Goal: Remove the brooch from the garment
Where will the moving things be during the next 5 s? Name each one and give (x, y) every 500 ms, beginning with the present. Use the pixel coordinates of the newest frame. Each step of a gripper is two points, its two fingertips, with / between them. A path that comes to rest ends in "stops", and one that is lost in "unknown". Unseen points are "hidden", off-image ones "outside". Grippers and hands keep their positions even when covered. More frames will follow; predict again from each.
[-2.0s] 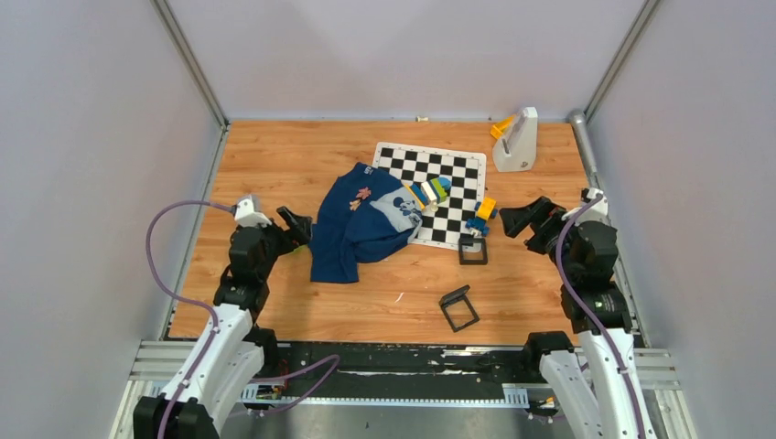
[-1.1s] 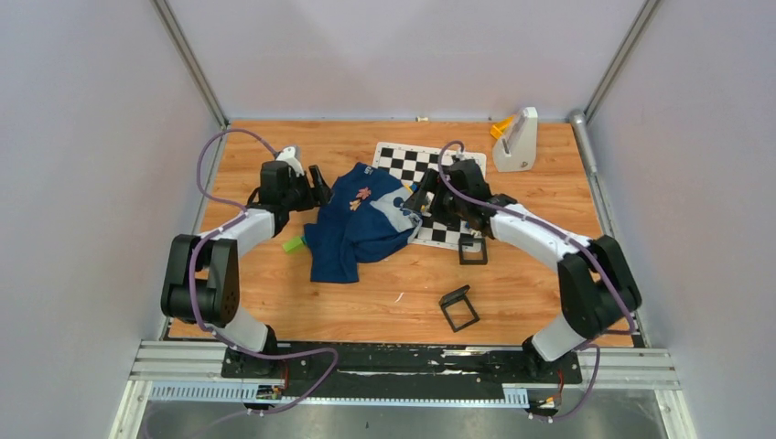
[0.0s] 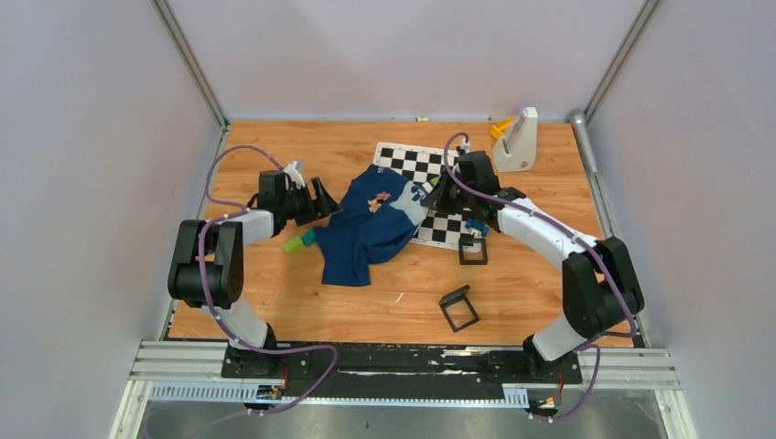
blue printed garment: (370, 224) (373, 227) (373, 233) (372, 243) (370, 248) (370, 258) (374, 259) (378, 260) stops
leaf-shaped brooch: (383, 196) (388, 199) (383, 215) (376, 240) (376, 249) (382, 262) (375, 253) (368, 244) (363, 245) (359, 251) (361, 239)
checkerboard mat: (427, 194) (422, 196) (406, 201) (395, 203) stops
multicoloured block stack with yellow triangle: (423, 195) (423, 194) (416, 197) (407, 202) stops
yellow and blue toy block car: (481, 218) (479, 220) (478, 222) hidden (466, 216) stops
black square frame case: (473, 250) (470, 252) (460, 258) (452, 262) hidden hidden hidden (452, 262) stops
robot's left gripper: (323, 216)/(341, 209) (360, 221)/(362, 220) (337, 191)/(337, 191) (330, 247)/(330, 247) (322, 250)/(341, 252) (345, 251)/(365, 256) (370, 260)/(374, 261) (364, 242)/(364, 242) (358, 236)/(358, 236) (356, 246)/(356, 246) (356, 236)/(356, 236)
robot's right gripper: (425, 202)/(426, 203) (435, 205)/(436, 205) (430, 214)/(431, 215) (418, 262)/(420, 262) (416, 280)/(418, 279) (418, 301)/(419, 301) (416, 301)/(417, 301) (408, 276)/(424, 270) (389, 246)/(409, 239) (367, 271)/(380, 263) (378, 239)/(390, 235)

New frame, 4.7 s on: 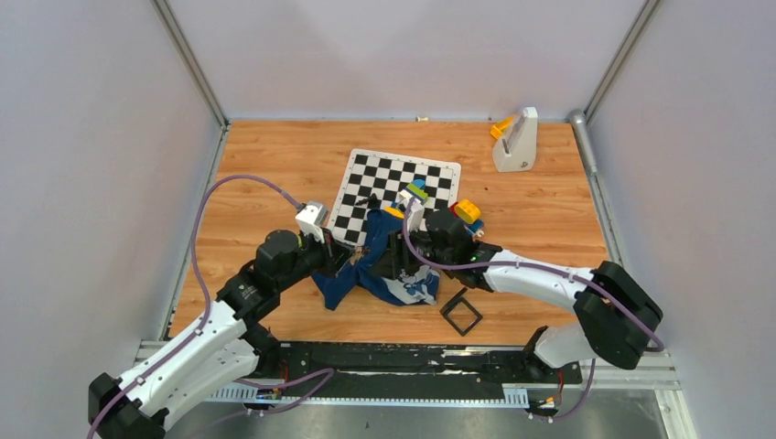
leaf-shaped brooch: (358, 253) (364, 229) (372, 228) (371, 249) (371, 259) stops
robot's left gripper: (354, 250)/(354, 250) (358, 224)/(358, 224) (367, 213)/(367, 213) (360, 218)/(363, 218) (341, 272)/(350, 272) (337, 281)/(346, 279) (349, 280)/(359, 277) (359, 263)/(364, 261) (366, 264)/(370, 260) (368, 257)/(368, 257) (370, 249)/(370, 249)
robot's right gripper: (370, 269)/(382, 263) (383, 226)/(394, 226) (379, 221)/(383, 224) (386, 227)/(394, 229) (365, 274)/(381, 270) (366, 282)/(371, 280) (381, 268)/(382, 268) (380, 261)/(380, 261) (378, 264)/(379, 265) (378, 268)/(383, 268) (386, 258)/(396, 258)

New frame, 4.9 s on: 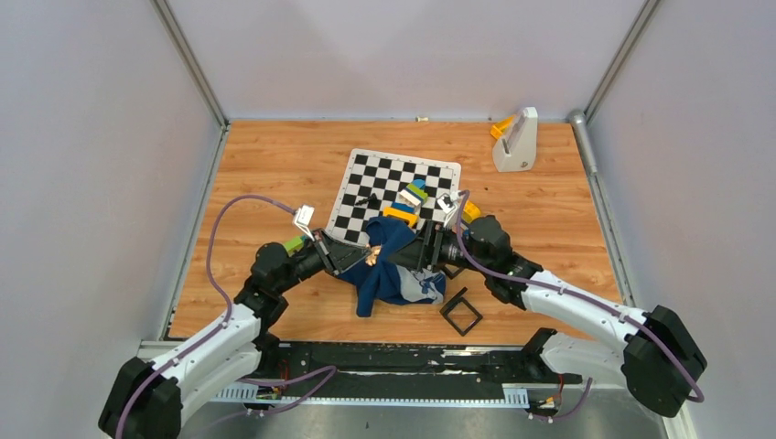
leaf-shaped brooch: (373, 255) (375, 260) (376, 264) (377, 262) (377, 261) (377, 262) (377, 263) (378, 260) hidden (341, 227) (368, 232)
robot's left gripper: (369, 249)/(369, 249) (373, 253)/(373, 253) (375, 258)/(375, 258) (375, 258)/(375, 258) (374, 255)/(375, 258) (377, 257)/(377, 257) (376, 260)/(376, 260) (371, 253)/(371, 253) (329, 238)/(329, 238) (312, 223)/(312, 223) (365, 225)/(365, 225)
robot's right gripper: (387, 258)/(398, 258) (381, 259)/(388, 260) (379, 256)/(383, 256) (378, 260)/(378, 260) (382, 255)/(382, 255) (382, 256)/(382, 256) (378, 264)/(380, 264) (381, 264)/(388, 260) (387, 269)/(398, 266) (387, 263)/(398, 257) (388, 251)/(400, 240)

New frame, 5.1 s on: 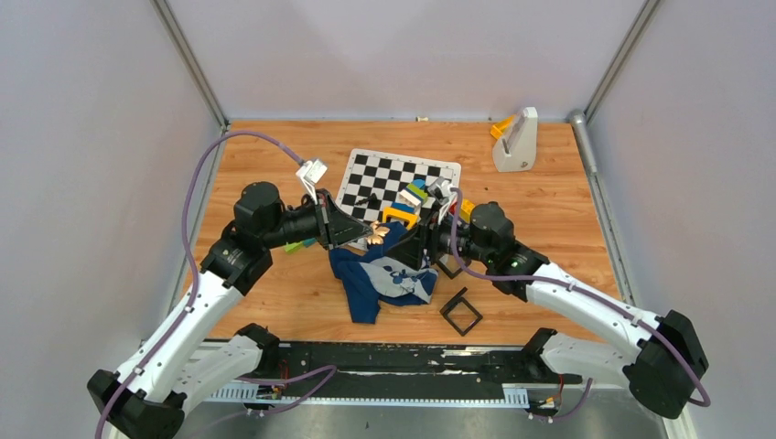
blue printed garment: (382, 272) (382, 272) (382, 272) (382, 272) (382, 272) (382, 272) (382, 272) (382, 272) (382, 271) (341, 233) (337, 229)
leaf-shaped brooch: (378, 234) (382, 238) (382, 241) (382, 244) (380, 244) (380, 247) (383, 254) (387, 262) (387, 281) (342, 248) (342, 239)
teal block: (312, 236) hidden hidden hidden hidden hidden hidden hidden (312, 236) (285, 215) hidden
robot's left gripper: (372, 229)/(372, 229) (377, 230)/(377, 230) (378, 234)/(378, 234) (378, 240)/(378, 240) (378, 240)/(378, 240) (376, 239)/(376, 239) (375, 238)/(375, 238) (370, 245)/(370, 245) (393, 287)/(393, 287) (334, 245)/(334, 245) (338, 235)/(338, 235)
robot's right gripper: (386, 252)/(397, 239) (382, 252)/(391, 237) (384, 251)/(389, 241) (382, 251)/(386, 242) (380, 248)/(384, 239) (381, 243)/(383, 239) (381, 239)/(383, 237) (390, 242)/(403, 231) (439, 253)/(469, 262) (443, 293)/(465, 306) (451, 298)/(455, 301)

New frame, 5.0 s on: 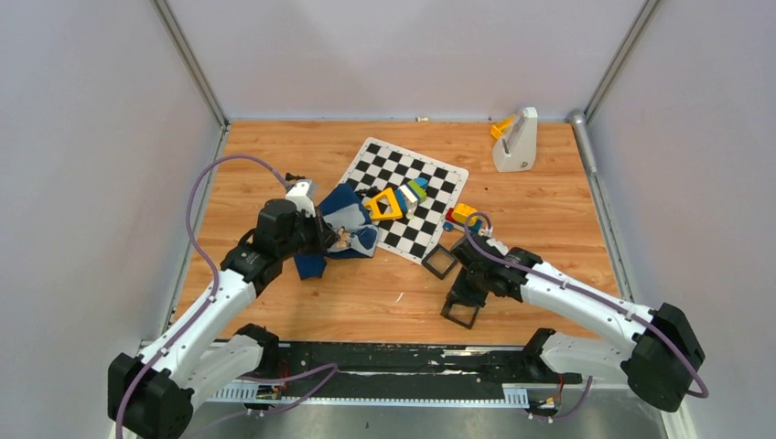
leaf-shaped brooch: (342, 239) (341, 245) (354, 262) (377, 253) (395, 251) (398, 258) (401, 265) (401, 267) (401, 263) hidden hidden
black hinged display box: (461, 309) (419, 284) (409, 275) stops
black chess piece: (295, 178) (312, 155) (334, 149) (343, 150) (346, 150) (335, 149) (326, 151) (318, 153) (310, 158) (303, 164) (298, 171)
robot's left gripper: (338, 236)/(338, 236) (335, 244)/(335, 244) (350, 260)/(350, 260) (377, 256)/(377, 256) (392, 250)/(392, 250) (397, 259)/(397, 259) (397, 271)/(397, 271) (399, 274)/(399, 274) (399, 268)/(398, 273) (394, 252)/(395, 279) (368, 245)/(386, 263)
robot's right gripper: (450, 298)/(453, 300) (410, 274)/(413, 275) (390, 257)/(411, 263) (410, 251)/(431, 249) (406, 245)/(424, 232) (404, 268)/(417, 244) (400, 275)/(407, 250) (395, 284)/(400, 262) (397, 275)/(402, 261) (419, 268)/(431, 260) (416, 266)/(430, 262)

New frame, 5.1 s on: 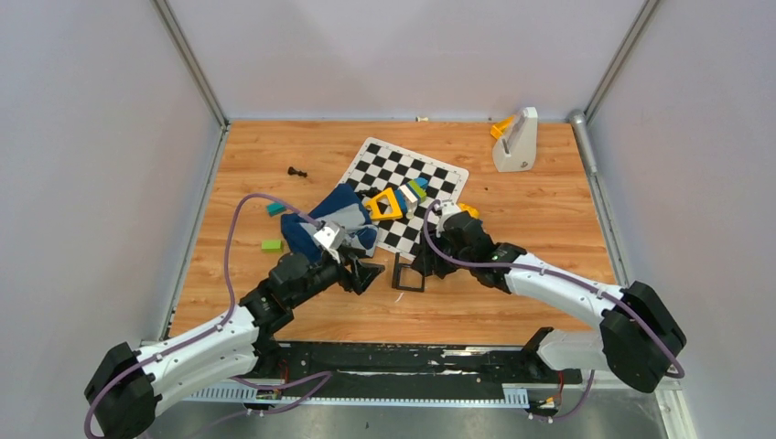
leaf-shaped brooch: hidden hidden hidden hidden hidden (410, 278) (416, 280) (420, 280) (422, 281) stops
black hinged display box: (409, 275) (409, 275) (409, 275) (408, 275) (407, 275) (410, 276) (416, 279) (420, 280) (422, 280) stops
black chess piece: (297, 172) (295, 181) (295, 190) (298, 198) (302, 204) (306, 207) hidden hidden hidden hidden hidden
robot's left gripper: (366, 251)/(384, 265) (365, 260)/(383, 267) (367, 266)/(383, 272) (370, 265)/(386, 270) (378, 268)/(389, 271) (395, 266)/(396, 267) (412, 275)/(412, 275) (409, 267)/(409, 267) (357, 246)/(377, 250) (305, 236)/(333, 234) (309, 236)/(330, 234)
robot's right gripper: (414, 266)/(428, 262) (404, 268)/(419, 264) (402, 271)/(417, 266) (398, 275)/(419, 269) (403, 266)/(426, 260) (428, 274)/(434, 273) (429, 281)/(432, 280) (432, 268)/(440, 268) (430, 280)/(439, 280) (446, 267)/(458, 269) (424, 265)/(443, 264)

